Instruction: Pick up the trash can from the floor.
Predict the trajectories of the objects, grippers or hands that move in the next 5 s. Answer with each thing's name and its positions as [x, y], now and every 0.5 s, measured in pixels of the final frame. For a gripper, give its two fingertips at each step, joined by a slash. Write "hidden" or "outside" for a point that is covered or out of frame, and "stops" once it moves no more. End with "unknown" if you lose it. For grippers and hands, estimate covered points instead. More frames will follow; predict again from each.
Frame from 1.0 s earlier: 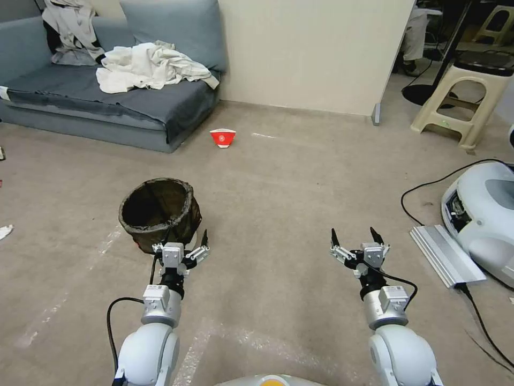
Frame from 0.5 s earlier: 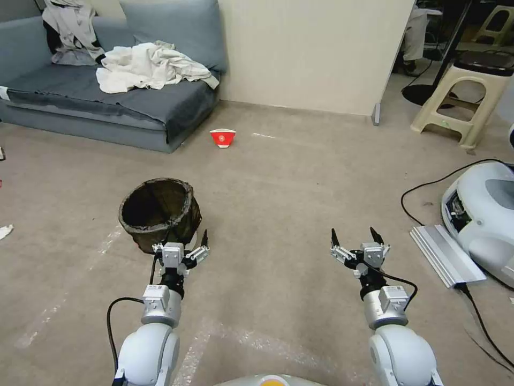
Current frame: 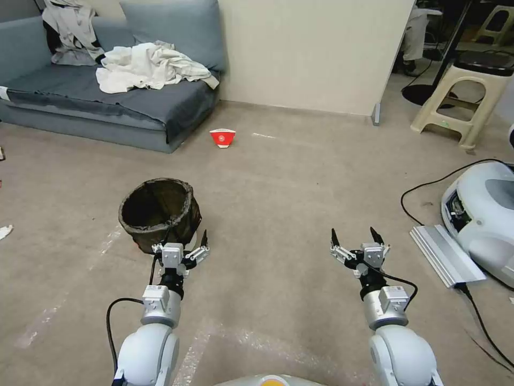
trash can with black liner: [161, 220] [161, 220] [161, 220] [164, 219] [180, 214] [214, 206] [224, 209] [220, 230] [215, 255] stops
robot's left gripper: [170, 228]/[206, 230] [97, 220]/[149, 216] [96, 227]/[148, 224] [103, 231]/[154, 229] [103, 230]/[153, 228] [99, 229]/[151, 226] [97, 227]/[149, 225] [96, 227]/[148, 224] [96, 223]/[146, 219] [128, 215]/[167, 215] [167, 224]/[199, 225]
robot's right gripper: [371, 225]/[333, 226] [396, 204]/[348, 201] [388, 220]/[342, 217] [396, 216]/[349, 211] [396, 215]/[349, 210] [393, 215]/[347, 210] [391, 215]/[346, 210] [389, 216]/[344, 211] [389, 215]/[345, 210] [379, 216]/[337, 213] [385, 220]/[343, 215]

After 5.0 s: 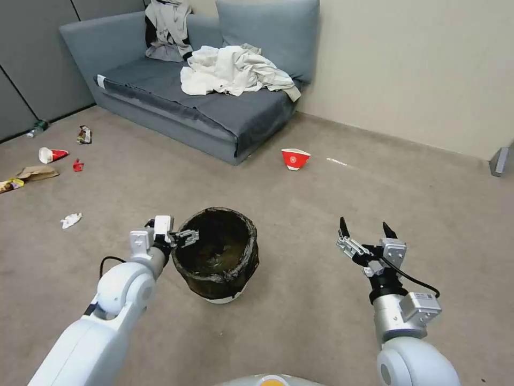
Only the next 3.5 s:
trash can with black liner: [215, 255] [215, 255] [215, 255] [218, 255] [227, 243] [219, 239] [214, 240] [211, 241]
robot's left gripper: [167, 224]/[199, 225] [171, 238]/[201, 237] [175, 241]/[201, 239] [184, 241]/[194, 240] [194, 229]/[195, 229] [189, 219]/[190, 219] [175, 223]/[175, 223] [170, 224]/[170, 224]

